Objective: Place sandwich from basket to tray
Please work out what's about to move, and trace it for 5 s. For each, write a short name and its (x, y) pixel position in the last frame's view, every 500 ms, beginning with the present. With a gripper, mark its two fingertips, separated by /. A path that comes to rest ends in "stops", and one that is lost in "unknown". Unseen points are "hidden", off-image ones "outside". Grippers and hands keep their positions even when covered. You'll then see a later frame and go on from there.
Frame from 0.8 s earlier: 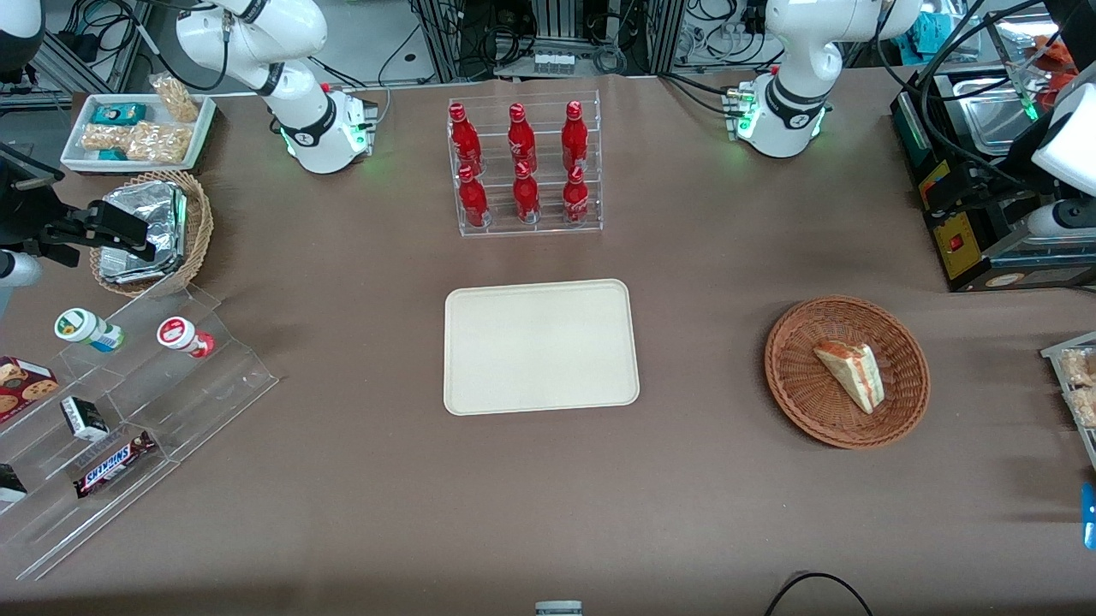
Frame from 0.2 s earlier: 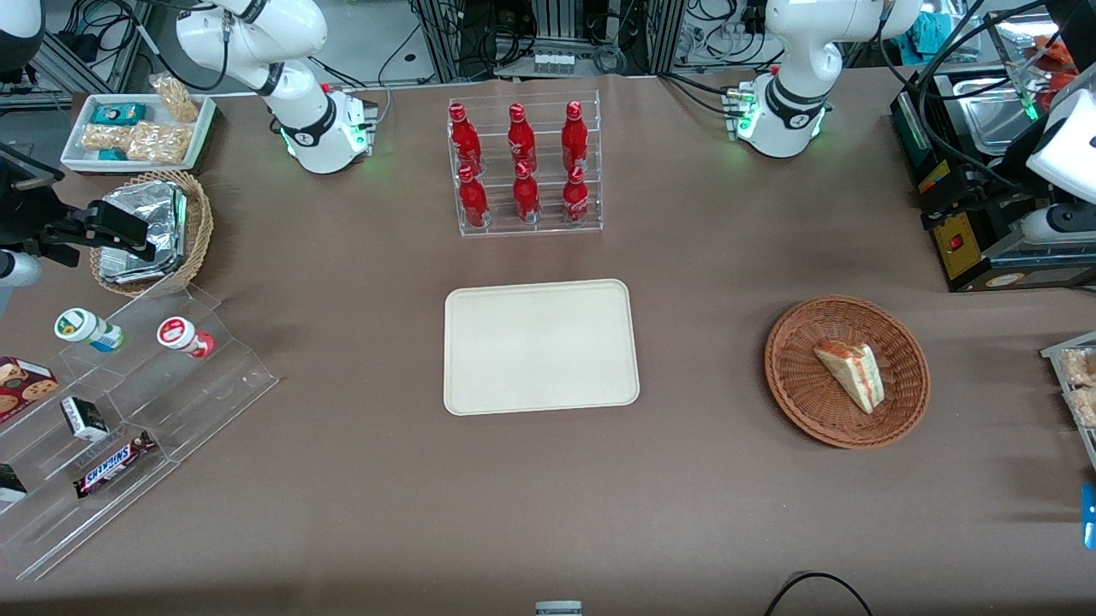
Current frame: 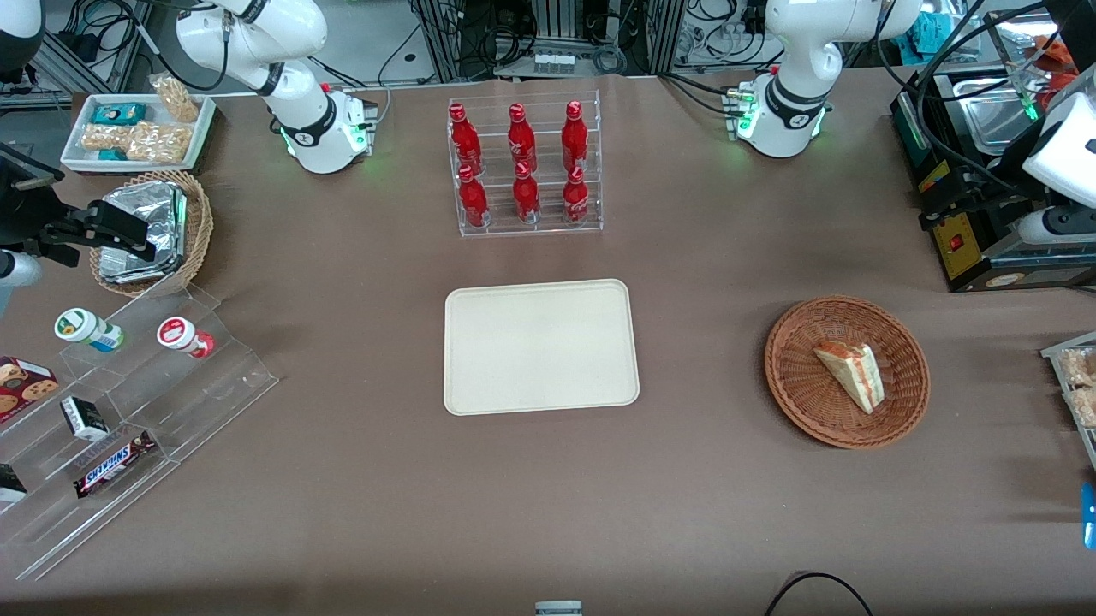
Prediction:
triangular sandwich: (853, 373) (853, 373) (853, 373) (853, 373) (853, 373) (852, 374) (832, 377) (725, 372) (603, 371) (560, 356) (538, 349)
gripper: (925, 224)/(998, 219) (922, 225)/(994, 220) (891, 251)/(955, 245) (849, 317)/(901, 311) (842, 359)/(881, 336) (836, 371)/(863, 354) (845, 362)/(854, 358) (722, 353)/(731, 353) (585, 345)/(592, 344) (541, 334)/(548, 333) (531, 331)/(541, 330)

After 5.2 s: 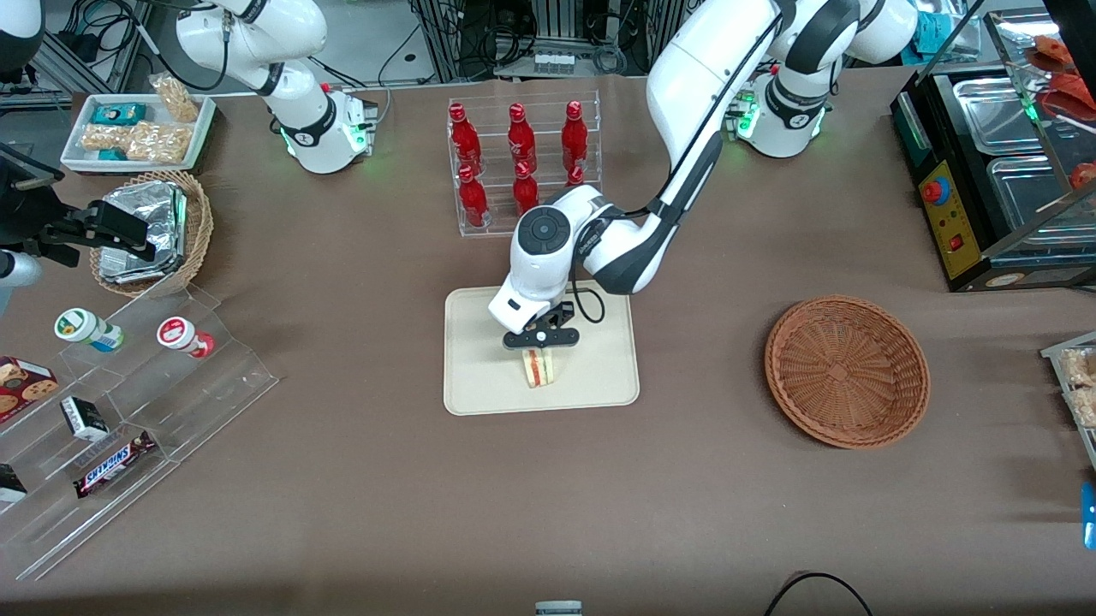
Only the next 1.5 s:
gripper: (524, 332)/(542, 330) (532, 328)/(582, 321) (640, 344)/(692, 332) (780, 288)/(841, 284)

